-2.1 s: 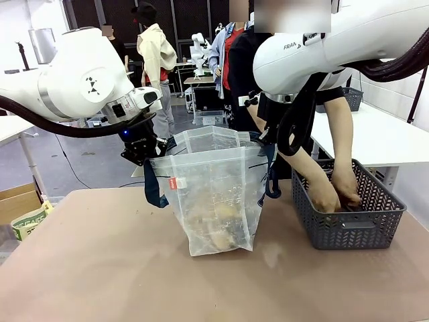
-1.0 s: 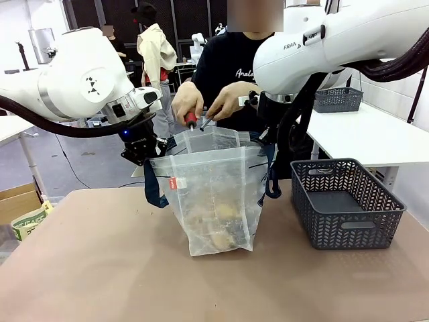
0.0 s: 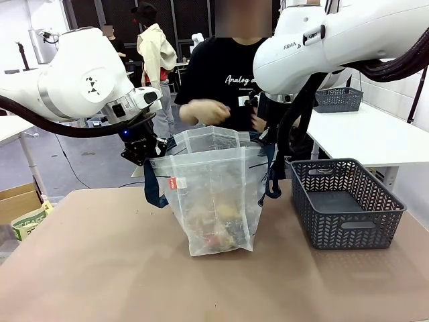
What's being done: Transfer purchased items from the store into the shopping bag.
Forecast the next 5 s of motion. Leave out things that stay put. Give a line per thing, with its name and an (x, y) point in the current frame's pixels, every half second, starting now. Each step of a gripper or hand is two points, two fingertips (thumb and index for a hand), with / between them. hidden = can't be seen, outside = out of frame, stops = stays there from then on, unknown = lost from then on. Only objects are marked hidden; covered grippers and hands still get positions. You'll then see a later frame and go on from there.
dark gray perforated basket: (347, 203) (347, 203) (347, 203) (347, 203) (347, 203) (344, 176) (356, 134) (372, 126) (382, 127) stops
hand on the left: (227, 110)/(227, 117) (216, 152)/(211, 162) (220, 154)/(215, 164) (222, 154)/(218, 164) (214, 154)/(210, 164) (221, 153)/(219, 163) (276, 138)/(281, 146) (353, 122)/(358, 127) (368, 122)/(376, 128) (360, 129)/(366, 136) (306, 162)/(302, 172)
hand on the right: (253, 117)/(254, 125) (302, 164)/(306, 173) (308, 164)/(313, 173) (310, 162)/(319, 172) (304, 162)/(320, 172) (307, 140)/(316, 150) (315, 113)/(323, 119) (332, 113)/(342, 115) (342, 114)/(352, 116) (346, 113)/(356, 116) outside
robot's left gripper: (160, 175)/(160, 175) (160, 175)/(160, 175) (160, 175)/(160, 175) (160, 175)/(160, 175) (160, 175)/(160, 175) (160, 175)/(160, 175) (166, 173)/(165, 173) (181, 167)/(181, 167) (191, 163)/(191, 163) stops
robot's right gripper: (270, 161)/(270, 161) (270, 161)/(270, 161) (270, 161)/(270, 161) (270, 161)/(270, 161) (270, 161)/(270, 161) (270, 161)/(270, 161) (264, 160)/(264, 160) (251, 157)/(251, 157) (231, 154)/(231, 154) stops

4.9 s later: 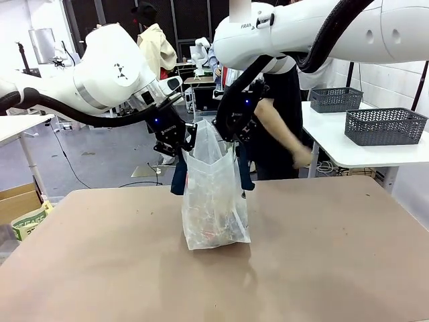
translucent shopping bag with navy handles: (214, 187) (214, 187) (213, 190) (213, 193) (212, 195) (210, 195) (210, 195) stops
dark gray perforated basket: (337, 100) (337, 100) (337, 100) (338, 103) (343, 108) (359, 112) stops
hand on the left: (310, 156)/(306, 167) (292, 182)/(286, 191) (296, 181)/(291, 190) (294, 180)/(288, 189) (292, 179)/(286, 188) (294, 178)/(288, 187) (294, 177)/(288, 187) (295, 177)/(289, 187) (296, 177)/(290, 186) (291, 178)/(285, 186) (258, 167)/(256, 176)
second person's hand: outside outside outside outside (330, 101)/(332, 106) (345, 103)/(348, 109) (339, 104)/(342, 110) (315, 105)/(315, 111) outside outside outside
robot's left gripper: (194, 163)/(193, 163) (194, 163)/(193, 163) (195, 164)/(194, 164) (204, 166)/(204, 167) (208, 163)/(203, 165) (218, 155)/(200, 163) (219, 146)/(193, 159) (222, 151)/(196, 163) (224, 150)/(198, 163) (226, 153)/(199, 165) (221, 165)/(201, 172)
robot's right gripper: (229, 154)/(229, 154) (228, 158)/(227, 158) (225, 160)/(225, 160) (216, 160)/(215, 160) (212, 161)/(212, 161) (211, 160)/(211, 160) (211, 161)/(210, 161) (206, 163)/(206, 163) stops

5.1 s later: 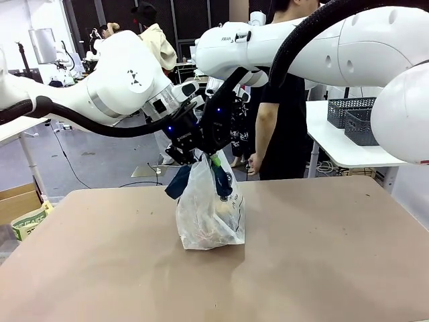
translucent shopping bag with navy handles: (209, 199) (210, 198) (211, 197) (212, 195) (213, 190) (216, 189) (220, 189) (220, 189) (220, 189) (220, 189) (203, 186)
dark slender hand tool: (228, 227) (228, 227) (229, 226) (228, 228) (227, 231) (223, 234) (219, 237) (219, 237) (219, 237) (219, 237) (219, 221)
hand on the left: (250, 164)/(249, 173) (249, 162)/(247, 170) (250, 162)/(248, 170) (251, 163)/(250, 171) (252, 164)/(252, 172) (255, 166)/(256, 173) stops
hand on the right: outside (250, 153)/(254, 162) (250, 153)/(254, 161) (251, 154)/(255, 162) (252, 157)/(256, 164) (254, 158)/(258, 165) stops
robot's left gripper: (220, 166)/(202, 172) (211, 166)/(207, 168) (208, 167)/(207, 167) (208, 167)/(207, 167) (208, 167)/(208, 167) (209, 167)/(208, 168) (209, 167)/(208, 167) (209, 167)/(208, 167) (209, 167)/(208, 167) (209, 167)/(208, 168) (192, 151)/(191, 152)
robot's right gripper: (205, 162)/(204, 162) (205, 162)/(205, 162) (206, 161)/(206, 161) (215, 156)/(206, 154) (242, 148)/(220, 142) (277, 138)/(256, 136) (288, 129)/(277, 135) (289, 122)/(282, 136) stops

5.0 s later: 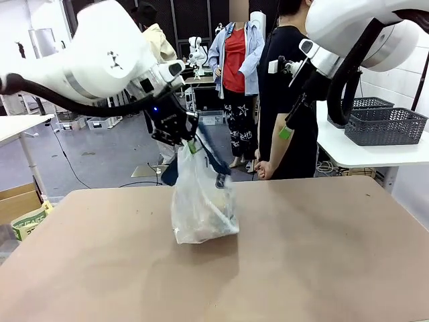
translucent shopping bag with navy handles: (203, 186) (144, 192) (109, 195) (89, 191) (106, 177) (96, 179) (96, 169) (56, 183) (59, 203) (59, 201) (58, 200)
red-handled screwdriver: (202, 229) (153, 229) (109, 239) (82, 239) (105, 222) (88, 222) (99, 207) (59, 222) (73, 240) stops
dark slender hand tool: (219, 221) (153, 213) (131, 226) (108, 231) (125, 213) (110, 217) (119, 199) (76, 214) (86, 231) stops
robot's left gripper: (192, 151)/(191, 152) (147, 147)/(146, 147) (103, 148)/(103, 148) (90, 144)/(90, 144) (98, 136)/(97, 136) (100, 139)/(99, 139) (79, 132)/(78, 132) (49, 149)/(49, 149) (56, 185)/(55, 185) (55, 179)/(54, 179) (63, 172)/(50, 172)

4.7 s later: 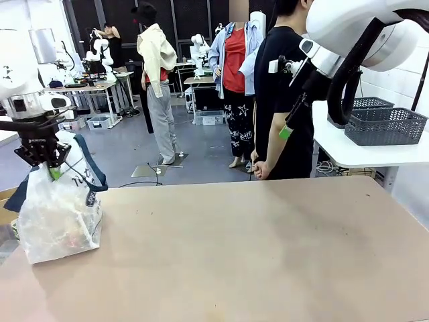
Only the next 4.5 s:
hand on the left: (253, 165)/(254, 172) (252, 164)/(253, 171) (250, 162)/(251, 170) (249, 160)/(249, 168) (247, 157)/(246, 165) (247, 157)/(246, 165) (247, 158)/(246, 165) stops
hand on the right: (252, 160)/(256, 166) (250, 160)/(254, 166) (248, 159)/(252, 165) (246, 158)/(250, 163) stops
robot's left gripper: (56, 179)/(53, 179) (66, 163)/(47, 163) (81, 142)/(50, 141) (100, 138)/(74, 133) (97, 135)/(70, 130) (97, 136)/(71, 131) (104, 144)/(81, 141) (129, 146)/(112, 142) (140, 151)/(128, 147) (141, 152)/(129, 148)

